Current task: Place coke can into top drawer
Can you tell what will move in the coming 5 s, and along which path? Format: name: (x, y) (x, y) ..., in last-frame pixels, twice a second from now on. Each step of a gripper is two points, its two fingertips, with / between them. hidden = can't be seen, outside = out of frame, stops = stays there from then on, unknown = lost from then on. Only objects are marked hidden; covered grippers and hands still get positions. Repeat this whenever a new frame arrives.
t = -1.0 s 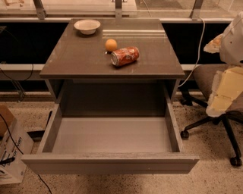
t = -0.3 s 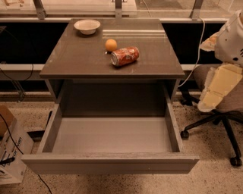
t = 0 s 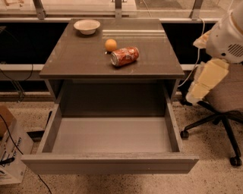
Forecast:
robot gripper with yellow fingers: (192, 100)/(195, 44) (177, 90)/(183, 43) (164, 86)/(171, 42) (151, 84)/(159, 41) (138, 82)/(146, 41) (128, 79)/(137, 42) (121, 74)/(131, 42) (120, 69)/(131, 39) (118, 65)/(129, 38) (116, 67)/(125, 43) (118, 65)/(122, 50)

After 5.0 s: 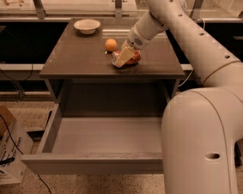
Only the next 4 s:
red coke can: (126, 58) (133, 60) (136, 64) (140, 71) (143, 86) (137, 99) (126, 112) (123, 121) (122, 130)
robot gripper with yellow fingers: (118, 65)/(122, 50) (123, 66)/(127, 52) (127, 67)/(129, 54) (131, 73)/(134, 59) (133, 89)/(137, 73) (127, 102)/(131, 87) (117, 114)/(121, 101) (115, 122)/(118, 110) (114, 130)/(118, 119)

